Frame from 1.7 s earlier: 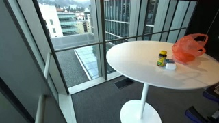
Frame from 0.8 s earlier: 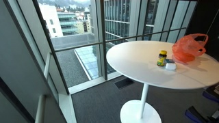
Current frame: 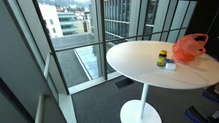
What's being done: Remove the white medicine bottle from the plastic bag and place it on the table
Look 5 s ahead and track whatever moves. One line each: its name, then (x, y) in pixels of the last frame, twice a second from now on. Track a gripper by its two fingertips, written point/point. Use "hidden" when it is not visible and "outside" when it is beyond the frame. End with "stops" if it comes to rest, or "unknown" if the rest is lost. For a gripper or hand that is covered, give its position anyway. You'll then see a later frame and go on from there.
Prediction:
black robot gripper: outside outside outside outside outside outside outside outside (193, 40)/(202, 43) (184, 41)/(195, 44) (178, 44)/(189, 47)

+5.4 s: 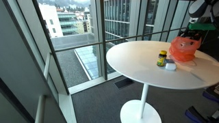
white medicine bottle: (182, 51) (183, 50) (185, 48) (190, 43) (197, 40) (204, 37) (211, 37) (216, 44) (218, 53) (211, 51) (201, 48)
orange plastic bag: (184, 49) (185, 48) (187, 49) (190, 50) (190, 50) (191, 50) (191, 50) (191, 50) (191, 50) (188, 49) (187, 49)
black robot gripper: (178, 44)/(188, 47) (182, 45)/(186, 46) (184, 42)/(189, 44) (190, 36)/(195, 38) (197, 33)/(202, 35) (205, 29)/(210, 31) (212, 28)/(216, 30) (217, 35)/(218, 38) (218, 44)/(218, 46) (207, 43)/(211, 46) (197, 43)/(201, 45)

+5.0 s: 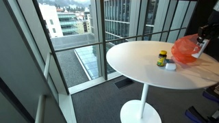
white medicine bottle: (201, 48) (199, 47) (202, 48) (205, 49) (208, 51) (209, 54) (210, 57) stops
black robot gripper: (197, 43)/(201, 45) (197, 41)/(202, 44) (199, 42)/(205, 45) (202, 43)/(208, 46) (205, 44)/(210, 48) (206, 44)/(215, 49) (208, 44)/(218, 50) (209, 41)/(218, 47) (211, 39)/(218, 45) outside outside

